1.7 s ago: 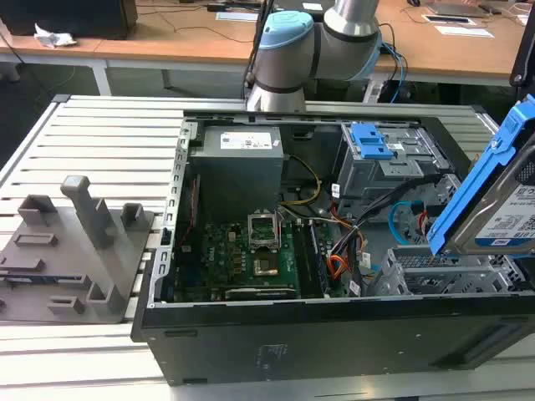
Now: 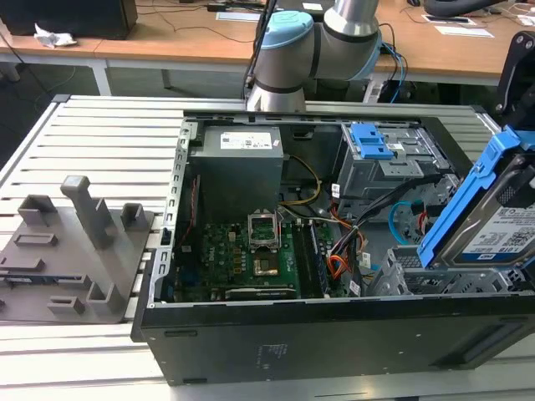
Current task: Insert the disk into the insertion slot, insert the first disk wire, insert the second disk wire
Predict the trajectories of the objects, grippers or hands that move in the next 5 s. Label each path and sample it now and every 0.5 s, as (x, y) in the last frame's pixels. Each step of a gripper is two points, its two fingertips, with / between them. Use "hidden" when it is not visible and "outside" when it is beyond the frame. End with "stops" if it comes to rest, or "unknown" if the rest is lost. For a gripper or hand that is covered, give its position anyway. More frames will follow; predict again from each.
hard disk in blue caddy: (512, 203) (508, 207) (504, 210) (499, 214) (494, 213) (487, 209) (481, 205) (477, 207) (474, 210) (471, 213) (467, 218)
gripper: (492, 174)/(510, 198) (488, 179)/(505, 203) (482, 187)/(499, 211) (479, 190)/(495, 213) (473, 181)/(488, 203) (466, 172)/(480, 193) (462, 178)/(476, 199) (459, 180)/(472, 201) (457, 181)/(470, 202) (453, 187)/(466, 208) (449, 193)/(462, 213)

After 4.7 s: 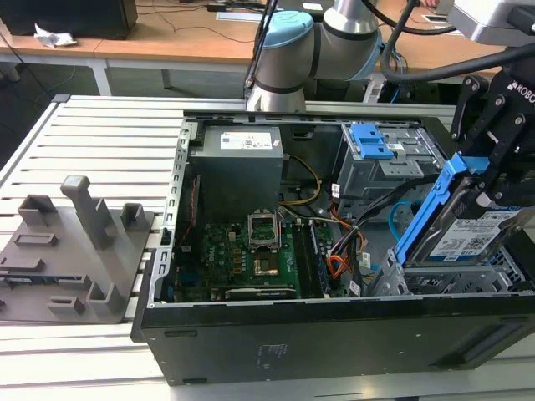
hard disk in blue caddy: (470, 214) (465, 220) (461, 227) (456, 233) (443, 255) (429, 276) (426, 281) stops
gripper: (451, 190)/(464, 211) (448, 195)/(460, 216) (444, 201)/(456, 221) (439, 208)/(450, 229) (438, 210)/(449, 230) (437, 207)/(451, 233) (437, 208)/(450, 232) (443, 220)/(444, 221) (443, 220)/(443, 220) (446, 219)/(446, 220) (440, 228)/(440, 229)

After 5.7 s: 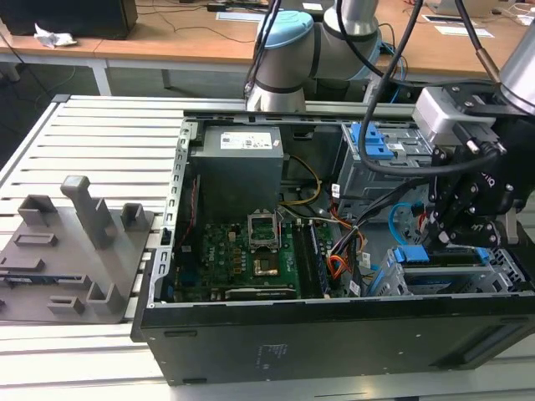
gripper: (431, 241)/(431, 241) (434, 245)/(434, 246) (439, 245)/(440, 246) (440, 245)/(440, 246) (440, 245)/(440, 246) (449, 244)/(449, 245) (458, 234)/(458, 234) (458, 234)/(458, 234) (458, 234)/(458, 234) (453, 224)/(464, 244) (451, 220)/(465, 244)

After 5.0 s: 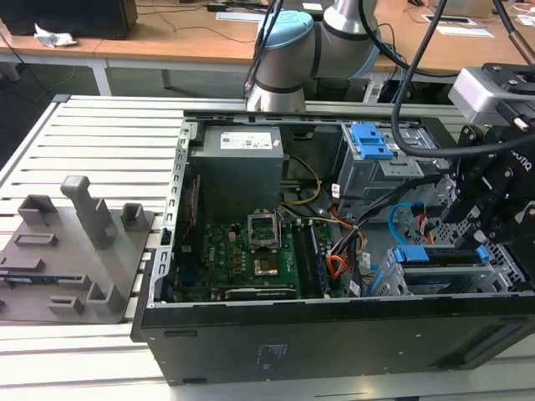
gripper: (451, 220)/(465, 244) (444, 207)/(456, 229) (437, 195)/(448, 215) (437, 195)/(449, 215) (435, 199)/(446, 219) (431, 195)/(442, 215) (428, 200)/(439, 219) (431, 207)/(435, 214) stops

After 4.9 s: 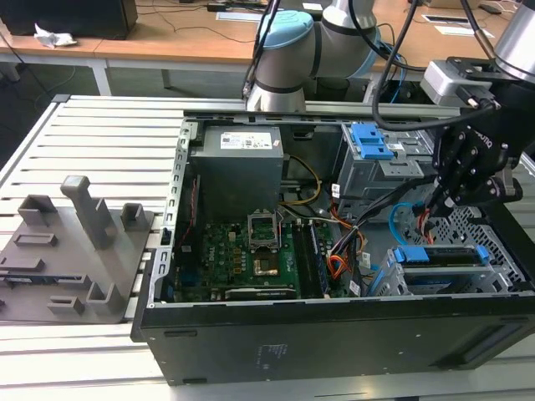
red and orange power cable with black connector: (426, 221) (426, 221) (425, 222) (425, 222) (426, 223) (429, 227) (433, 231) (438, 237) (442, 242) (447, 247) (449, 249)
gripper: (435, 206)/(438, 211) (435, 205)/(438, 211) (434, 205)/(438, 211) (435, 206)/(437, 210) (435, 206)/(438, 210) (440, 215)/(443, 220) (445, 224)/(447, 228) (453, 239)/(456, 243) (458, 248)/(461, 253) (466, 251)/(469, 256) (465, 253)/(468, 258)

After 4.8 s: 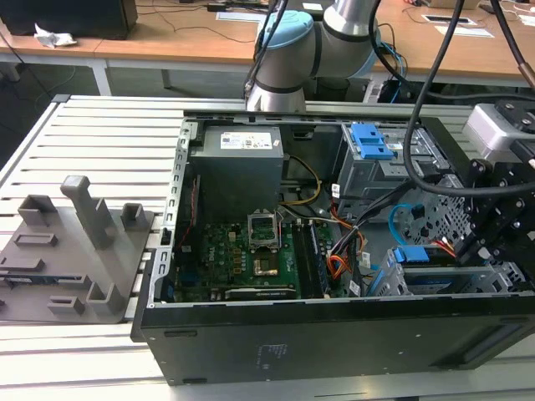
red and orange power cable with black connector: (450, 251) (447, 246) (445, 242) stops
gripper: (466, 253)/(468, 258) (465, 253)/(467, 258) (457, 239)/(460, 244) (458, 238)/(461, 243) (460, 239)/(462, 243) (459, 240)/(462, 245) (459, 242)/(461, 247) (458, 243)/(460, 247) (458, 239)/(463, 249) (469, 225)/(475, 235) (475, 218)/(481, 228)

